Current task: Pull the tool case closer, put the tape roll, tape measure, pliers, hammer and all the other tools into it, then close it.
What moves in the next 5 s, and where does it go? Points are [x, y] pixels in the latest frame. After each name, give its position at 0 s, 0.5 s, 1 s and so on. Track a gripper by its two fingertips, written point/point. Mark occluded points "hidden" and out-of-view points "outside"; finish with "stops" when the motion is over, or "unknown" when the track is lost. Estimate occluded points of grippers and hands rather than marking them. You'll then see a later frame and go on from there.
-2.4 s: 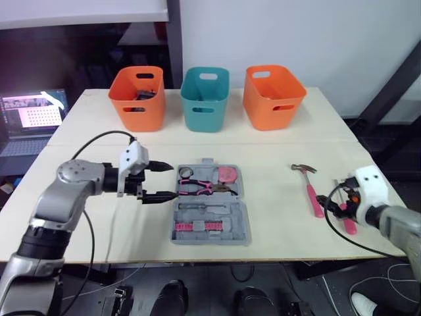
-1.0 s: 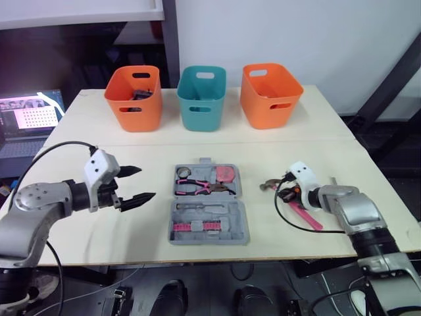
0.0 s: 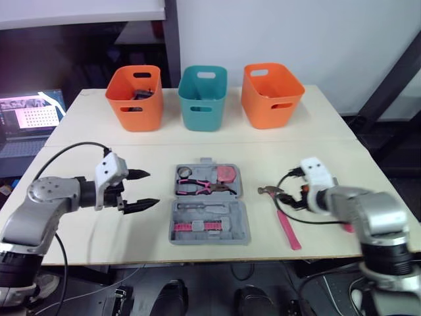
pink-handled hammer: [280, 215] [280, 215] [280, 215] [280, 215] [283, 221] [282, 216] [279, 202] [278, 197] [277, 199] [277, 199] [275, 186]
left gripper: [151, 174]/[160, 200] [146, 180]/[157, 205] [139, 184]/[153, 209] [137, 186]/[151, 210] [138, 181]/[152, 205] [142, 178]/[156, 201] [148, 174]/[161, 198] [152, 173]/[165, 197] [156, 173]/[167, 197] [155, 176]/[166, 200] [150, 179]/[162, 203]
right gripper: [276, 197]/[280, 195] [285, 207]/[297, 199] [254, 196]/[282, 198] [256, 196]/[276, 199] [275, 206]/[286, 208] [282, 208]/[288, 208] [280, 206]/[286, 203] [278, 206]/[286, 201] [274, 209]/[289, 201] [276, 207]/[285, 201] [275, 192]/[280, 188]

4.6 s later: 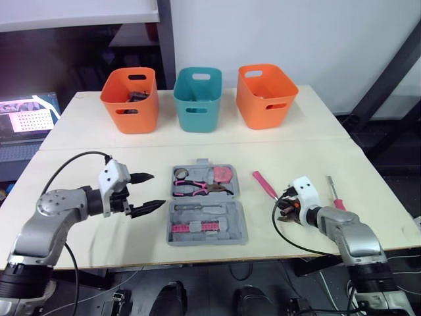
pink-handled hammer: [277, 199] [275, 183] [234, 197] [208, 209] [205, 214] [202, 216] stops
left gripper: [155, 176]/[166, 201] [149, 179]/[160, 203] [130, 192]/[143, 217] [118, 200]/[133, 224] [119, 199]/[134, 223] [121, 200]/[136, 224] [124, 200]/[138, 224] [127, 199]/[140, 222] [127, 198]/[140, 222] [127, 199]/[139, 223] [125, 201]/[137, 225]
right gripper: [276, 206]/[284, 201] [274, 188]/[280, 184] [241, 201]/[243, 195] [220, 211]/[221, 205] [216, 216]/[217, 210] [211, 218]/[212, 211] [206, 214]/[209, 208] [200, 207]/[202, 204] [196, 211]/[197, 208] [193, 217]/[194, 214] [194, 218]/[195, 215]

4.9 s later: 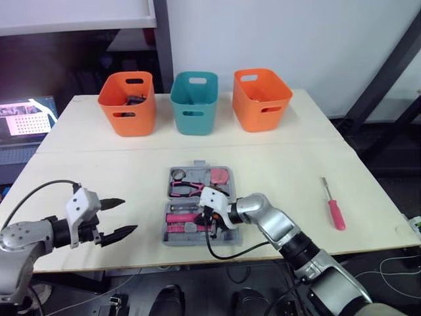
pink-handled screwdriver: [334, 205] [334, 205] [334, 205] [334, 205] [334, 205] [334, 205] [333, 205] [329, 205] [304, 205] [272, 205] [269, 208]
left gripper: [126, 201]/[138, 225] [122, 199]/[135, 224] [96, 193]/[114, 211] [124, 183]/[137, 206] [151, 174]/[159, 201] [179, 165]/[182, 196] [167, 167]/[172, 197] [155, 171]/[165, 200] [156, 170]/[166, 199] [154, 172]/[165, 201] [154, 174]/[164, 203]
right gripper: [193, 221]/[195, 219] [196, 203]/[197, 201] [258, 208]/[276, 190] [284, 216]/[309, 203] [311, 224]/[342, 216] [337, 232]/[375, 229] [329, 201]/[340, 200] [319, 206]/[329, 203] [298, 207]/[303, 204] [267, 202]/[272, 199] [265, 188]/[270, 184]

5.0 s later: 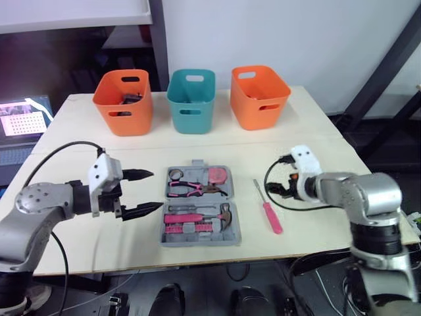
pink-handled screwdriver: [269, 208] [264, 206] [264, 206] [267, 205] [272, 213] [274, 206] [276, 203] [276, 203] [276, 203] [269, 205] [237, 214]
left gripper: [154, 174]/[164, 203] [144, 180]/[156, 208] [139, 182]/[152, 210] [138, 182]/[151, 210] [142, 183]/[155, 211] [144, 181]/[156, 208] [143, 179]/[154, 207] [139, 181]/[149, 208] [135, 183]/[145, 211] [132, 188]/[141, 216] [127, 199]/[136, 227]
right gripper: [265, 188]/[270, 184] [264, 185]/[287, 188] [252, 201]/[268, 199] [263, 204]/[270, 205] [268, 215]/[272, 209] [264, 203]/[271, 198] [262, 196]/[274, 191] [265, 198]/[279, 192] [267, 201]/[277, 196] [263, 206]/[269, 201] [233, 217]/[236, 211]

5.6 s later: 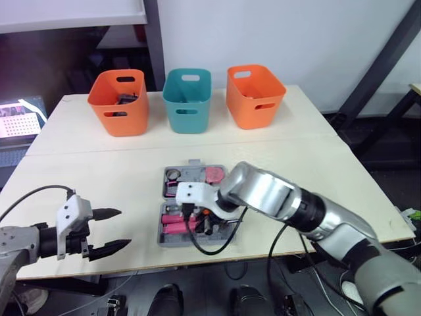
pink-handled screwdriver: [199, 226] [197, 230] [195, 233] [193, 236] [193, 236] [193, 236] [193, 236] [193, 236] [193, 236] [196, 236] [196, 241]
left gripper: [122, 212]/[131, 240] [122, 211]/[131, 239] [122, 209]/[131, 237] [124, 207]/[133, 234] [129, 202]/[137, 230] [128, 200]/[136, 227] [129, 190]/[139, 210] [149, 194]/[148, 196] [168, 198]/[167, 200] [170, 197]/[169, 199] [166, 205]/[165, 207]
right gripper: [197, 230]/[198, 223] [192, 230]/[195, 224] [188, 231]/[191, 225] [183, 229]/[187, 225] [180, 226]/[182, 224] [187, 232]/[188, 229] [209, 201]/[210, 198] [245, 199]/[247, 197] [229, 197]/[230, 195] [226, 199]/[228, 197] [227, 202]/[228, 200]

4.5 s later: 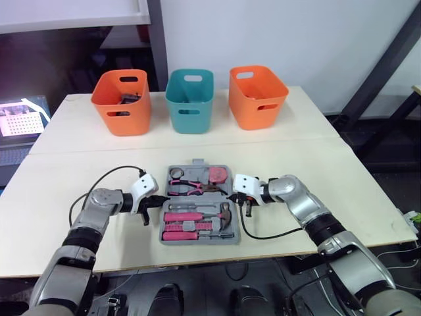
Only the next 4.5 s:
pink-handled hammer: [199, 216] [198, 221] [197, 226] [197, 230] [198, 229] [196, 229] [194, 229] stops
pink-handled screwdriver: [196, 236] [196, 241] [195, 247] [195, 251] [196, 251] [194, 251] [192, 251] stops
grey tool case: [199, 205] [199, 210] [198, 215] [198, 219] [199, 218] [197, 217] [193, 217] [189, 216] [187, 215] [190, 226]
left gripper: [170, 197]/[169, 199] [166, 205]/[165, 207] [161, 213]/[161, 215] [149, 221]/[148, 224] [179, 231]/[178, 234] [189, 242]/[189, 244] [189, 242]/[188, 244] [188, 242]/[187, 244] [172, 236]/[171, 239] [120, 228]/[119, 230]
right gripper: [226, 199]/[228, 197] [227, 202]/[228, 200] [227, 205]/[228, 203] [236, 201]/[237, 199] [229, 187]/[230, 185] [212, 182]/[213, 180] [209, 177]/[210, 174] [205, 172]/[207, 169] [208, 171]/[209, 168] [212, 185]/[212, 183]

